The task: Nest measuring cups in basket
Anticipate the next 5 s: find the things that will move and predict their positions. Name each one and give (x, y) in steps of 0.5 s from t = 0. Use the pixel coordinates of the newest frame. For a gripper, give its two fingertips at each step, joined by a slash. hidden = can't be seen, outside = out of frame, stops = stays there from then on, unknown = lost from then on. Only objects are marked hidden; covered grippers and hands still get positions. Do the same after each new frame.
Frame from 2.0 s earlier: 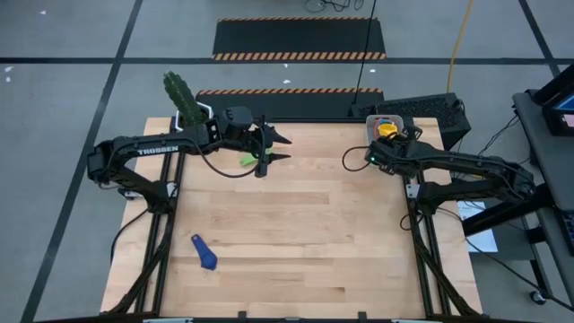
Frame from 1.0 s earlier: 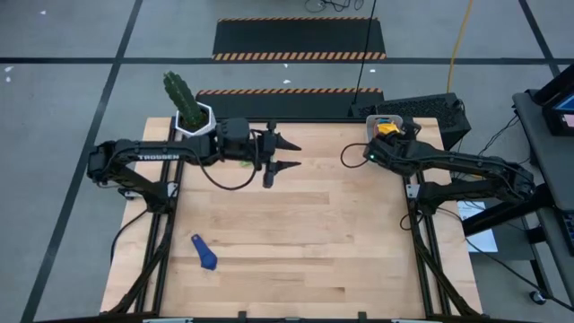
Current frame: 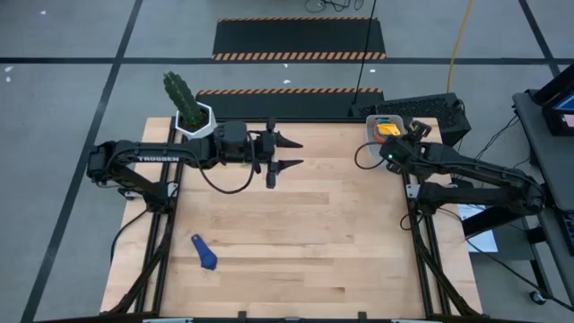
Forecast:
robot's left gripper: (303, 147)/(303, 161) (300, 148)/(300, 162) (297, 140)/(297, 154) (297, 139)/(297, 153) (298, 137)/(299, 151) stops
robot's right gripper: (403, 137)/(403, 137) (400, 139)/(403, 133) (390, 140)/(392, 133) (391, 136)/(394, 129) (392, 132)/(392, 130) (393, 127)/(393, 127) stops

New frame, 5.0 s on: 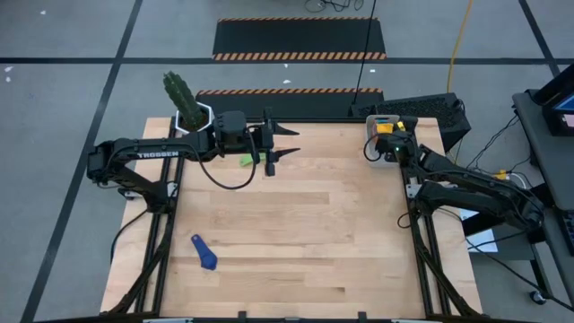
robot's left gripper: (299, 135)/(300, 149) (299, 134)/(300, 148) (299, 134)/(300, 148) (299, 134)/(300, 148) (299, 134)/(300, 148) (298, 134)/(298, 148) (296, 131)/(296, 145) (294, 131)/(295, 146) (287, 138)/(287, 152) stops
robot's right gripper: (394, 125)/(395, 124) (396, 118)/(396, 117) (390, 121)/(390, 121) (395, 121)/(396, 119) (394, 126)/(397, 121) (394, 126)/(397, 122) (372, 127)/(380, 124) (331, 137)/(336, 132) (366, 135)/(372, 131) (370, 151)/(374, 149) (373, 148)/(374, 147)

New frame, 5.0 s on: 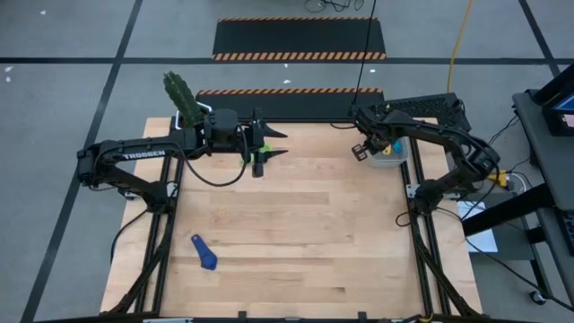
robot's left gripper: (287, 137)/(288, 151) (287, 137)/(287, 151) (282, 138)/(282, 151) (282, 138)/(282, 152) (274, 147)/(276, 160) (248, 159)/(251, 170) (236, 172)/(241, 181) (241, 159)/(247, 171) (249, 154)/(255, 168) stops
robot's right gripper: (373, 148)/(374, 147) (382, 145)/(382, 145) (389, 143)/(389, 143) (379, 138)/(379, 138) (349, 160)/(349, 160) (338, 175)/(338, 175) (334, 181)/(334, 181) (329, 177)/(329, 177) stops

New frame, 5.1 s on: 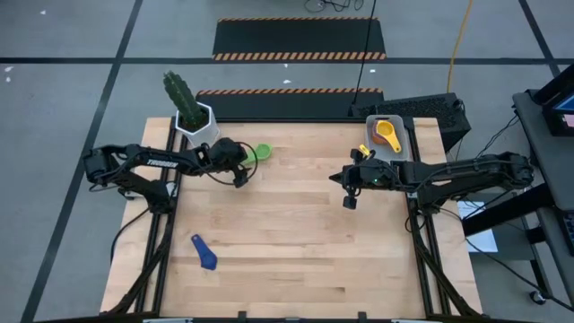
green measuring cup: (257, 154) (259, 154) (263, 156) (265, 158) (265, 158) (265, 158) (267, 155) (275, 145) (289, 136) (303, 138) (308, 146)
robot's left gripper: (245, 155)/(251, 169) (249, 159)/(253, 169) (254, 159)/(256, 165) (261, 168)/(261, 170) (251, 165)/(251, 167) (247, 156)/(244, 164) (250, 158)/(248, 162) (257, 159)/(257, 159) (279, 149)/(279, 150) (294, 160)/(294, 160) (297, 169)/(297, 169)
robot's right gripper: (329, 177)/(329, 177) (328, 176)/(328, 176) (328, 176)/(328, 176) (328, 176)/(328, 176) (328, 176)/(328, 176) (328, 176)/(328, 176) (328, 176)/(328, 176) (328, 176)/(328, 176) (331, 166)/(331, 166) (328, 158)/(330, 155) (328, 163)/(333, 154)

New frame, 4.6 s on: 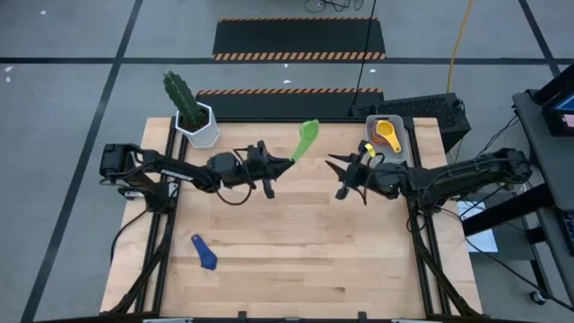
green measuring cup: (306, 138) (308, 148) (310, 156) (311, 161) (311, 163) (311, 171) (312, 198) (315, 214) (316, 218) stops
robot's left gripper: (295, 162)/(295, 162) (297, 171)/(297, 171) (297, 178)/(297, 178) (297, 183)/(297, 183) (297, 185)/(298, 187) (283, 174)/(284, 184) (276, 181)/(276, 192) (292, 195)/(290, 208) (310, 208)/(307, 223) (315, 207)/(313, 217) (317, 216)/(317, 217)
robot's right gripper: (327, 161)/(329, 156) (326, 164)/(331, 155) (315, 165)/(318, 158) (315, 163)/(316, 160) (314, 165)/(314, 165) (316, 172)/(316, 172) (314, 201)/(314, 201) (321, 218)/(321, 218) (322, 224)/(322, 224) (320, 222)/(320, 222) (319, 221)/(319, 221)

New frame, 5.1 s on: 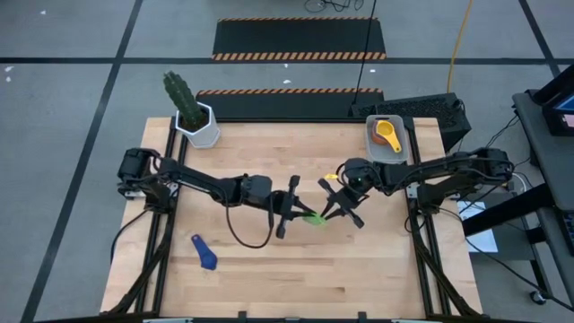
green measuring cup: (314, 219) (296, 189) (287, 166) (290, 162) (294, 164) (295, 166) (296, 168) (297, 171) (307, 171) (344, 151) (371, 135)
robot's left gripper: (316, 214)/(316, 214) (299, 190)/(299, 190) (283, 155)/(283, 156) (291, 163)/(291, 163) (291, 159)/(291, 159) (292, 163)/(292, 163) (294, 167)/(294, 167) (296, 165)/(298, 173) (275, 159)/(278, 169) stops
robot's right gripper: (318, 219)/(317, 219) (314, 191)/(313, 183) (320, 164)/(324, 155) (319, 170)/(323, 161) (313, 167)/(318, 159) (307, 167)/(310, 160) (307, 168)/(307, 167) (308, 168)/(308, 168) (317, 177)/(317, 177) (355, 156)/(355, 156) (384, 137)/(384, 137)

